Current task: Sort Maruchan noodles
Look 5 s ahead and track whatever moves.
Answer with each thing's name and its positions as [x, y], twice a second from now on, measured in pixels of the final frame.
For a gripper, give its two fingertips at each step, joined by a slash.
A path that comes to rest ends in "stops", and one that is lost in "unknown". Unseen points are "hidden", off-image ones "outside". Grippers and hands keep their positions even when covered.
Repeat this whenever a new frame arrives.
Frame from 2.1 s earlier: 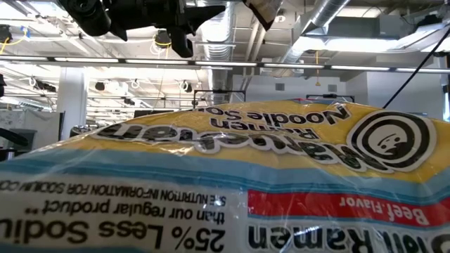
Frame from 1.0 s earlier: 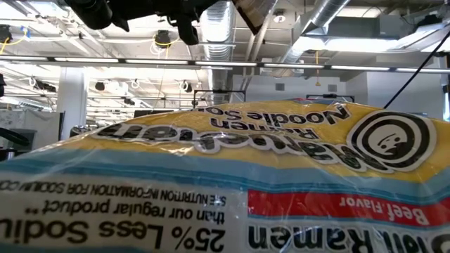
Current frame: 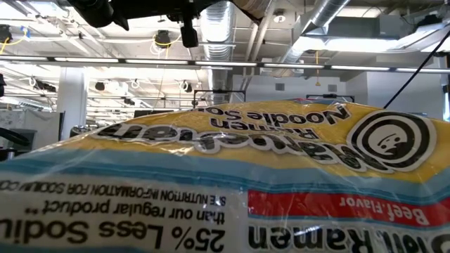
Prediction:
brown and white snack packet: [252, 3] [252, 4] [252, 10] [240, 21] [216, 18] [193, 10] [183, 8] [183, 8] [183, 9] [181, 10] [179, 12]
robot's left gripper: outside outside [230, 3]/[230, 3] outside outside outside outside outside outside stops
robot's right gripper: outside outside outside outside outside outside outside outside outside outside [298, 10]/[294, 21]

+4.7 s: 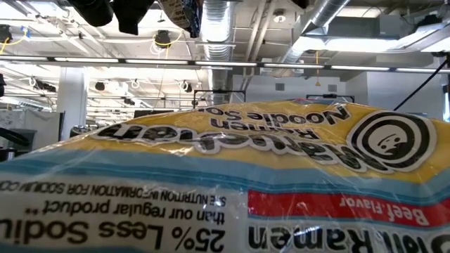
brown and white snack packet: [181, 10] [178, 13] [171, 12] [165, 11] [165, 11] [166, 11] [172, 9] [198, 2] [219, 1] [226, 2] [229, 4]
robot's right gripper: outside [301, 32]/[297, 43] [285, 53]/[283, 65] [262, 25]/[258, 40] [261, 12]/[257, 28] [261, 16]/[257, 32] [261, 4]/[254, 22] outside/[243, 10] outside outside/[240, 10] [254, 7]/[249, 15]

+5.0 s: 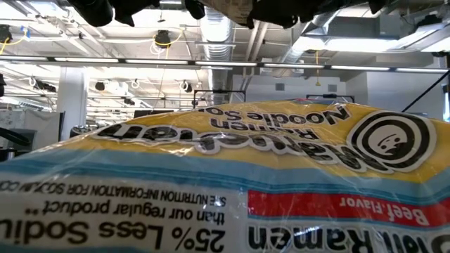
brown and white snack packet: [229, 4] [227, 5] [227, 6] [230, 7] [232, 9] [231, 13] [231, 16] [252, 32] [278, 60] [304, 93] [318, 100]
robot's right gripper: [254, 7]/[249, 15] [265, 12]/[265, 16] outside outside outside outside [239, 6]/[240, 6] [266, 26]/[266, 25] [293, 52]/[293, 51] [316, 81]/[317, 80] [331, 88]/[331, 87]

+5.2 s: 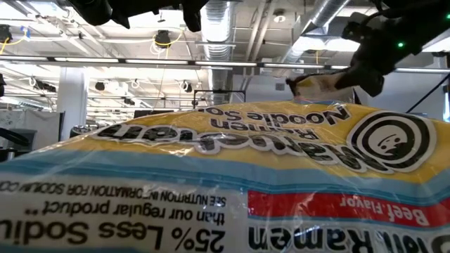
brown and white snack packet: [323, 98] [326, 103] [308, 89] [310, 93] hidden hidden hidden hidden hidden hidden hidden
robot's right gripper: [334, 83]/[334, 82] [337, 87]/[337, 86] [313, 74]/[313, 74] [321, 79]/[321, 79] [320, 103]/[321, 102] [320, 117]/[321, 116] [324, 124]/[326, 122] [330, 123]/[334, 120] [318, 92]/[324, 92] [300, 63]/[307, 66] [296, 84]/[303, 88]

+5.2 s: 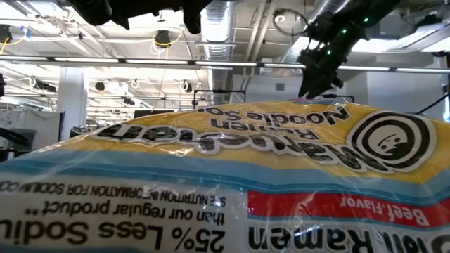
robot's right gripper: [298, 98]/[306, 101] [307, 114]/[313, 118] [312, 118]/[318, 123] [315, 131]/[320, 134] [317, 133]/[318, 133] [316, 123]/[316, 123] [312, 107]/[312, 107] [315, 112]/[315, 112] [318, 123]/[318, 122] [320, 125]/[322, 121] [319, 115]/[321, 115]

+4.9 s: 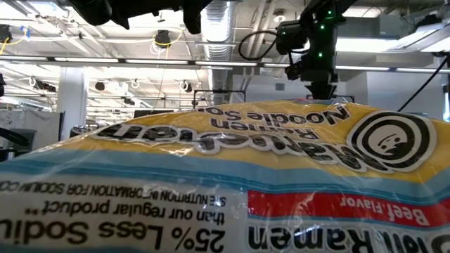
robot's left gripper: outside outside outside outside outside outside [205, 10]/outside [179, 16]/[174, 2] [166, 29]/[162, 13] [128, 38]/[122, 16] [59, 48]/[54, 22]
robot's right gripper: [320, 115]/[322, 114] [322, 125]/[324, 126] [324, 143]/[327, 143] [317, 145]/[321, 145] [323, 136]/[327, 136] [322, 120]/[325, 120] [315, 78]/[319, 81] [318, 54]/[319, 62] [297, 0]/[293, 25] outside outside

